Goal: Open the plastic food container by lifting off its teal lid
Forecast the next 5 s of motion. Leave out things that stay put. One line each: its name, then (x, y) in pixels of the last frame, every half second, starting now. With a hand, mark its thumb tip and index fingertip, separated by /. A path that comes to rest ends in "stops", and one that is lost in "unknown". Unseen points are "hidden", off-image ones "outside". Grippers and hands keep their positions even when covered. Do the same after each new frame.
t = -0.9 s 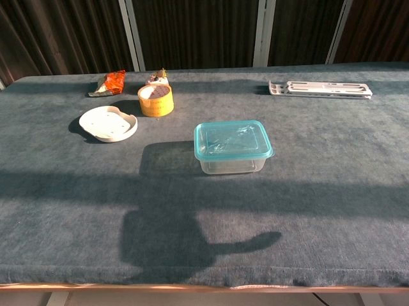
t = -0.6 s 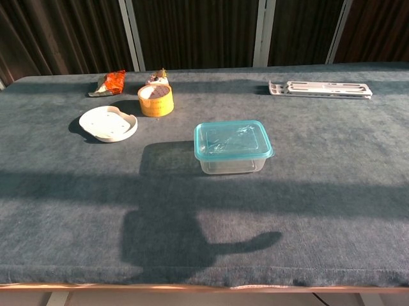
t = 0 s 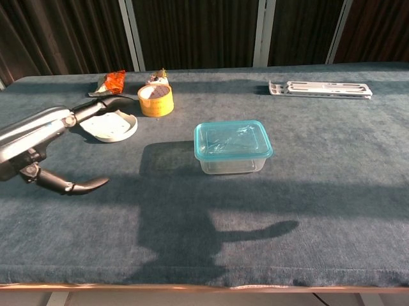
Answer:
teal plastic lid: (233, 140) (233, 140) (233, 140) (237, 137) (245, 144) (245, 161) (245, 175) (245, 178) stops
clear plastic food container: (233, 149) (233, 149) (233, 149) (236, 146) (244, 153) (244, 170) (244, 184) (245, 187) stops
left robot hand: (108, 180)/(134, 101) (186, 164)/(201, 105) (203, 168)/(216, 114) (215, 166)/(224, 116) (220, 175)/(233, 130) (214, 190)/(232, 143) (211, 203)/(232, 153) (210, 206)/(233, 155) (209, 207)/(232, 155) (207, 207)/(230, 155) (205, 209)/(230, 158)
right robot hand: outside outside outside outside outside (401, 178)/(346, 100) (354, 198)/(306, 143) (314, 208)/(290, 178) (292, 210)/(280, 193) (288, 208)/(278, 190) (288, 205)/(280, 187)

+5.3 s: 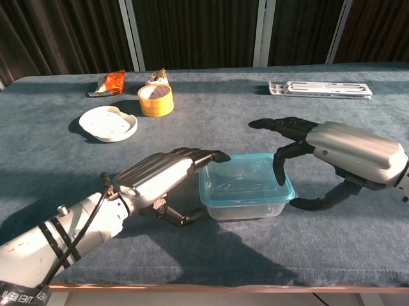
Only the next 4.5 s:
teal plastic lid: (245, 180) (246, 180) (246, 180) (251, 181) (261, 185) (264, 182) (272, 152) (294, 119) (303, 116) (287, 131)
clear plastic food container: (245, 189) (246, 189) (246, 190) (251, 193) (260, 198) (264, 204) (271, 208) (274, 210) stops
left robot hand: (204, 211)/(230, 159) (204, 215)/(230, 161) (204, 218)/(229, 164) (204, 222)/(233, 169) (209, 227)/(240, 172) (211, 224)/(243, 166) (203, 195)/(233, 129) (169, 166)/(194, 98) (141, 161)/(164, 95) (97, 165)/(121, 102)
right robot hand: (289, 202)/(282, 185) (291, 198)/(283, 180) (291, 194)/(283, 177) (290, 190)/(282, 173) (285, 188)/(277, 173) (277, 185)/(269, 177) (281, 148)/(273, 143) (301, 110)/(295, 105) (317, 110)/(299, 87) (339, 122)/(313, 73)

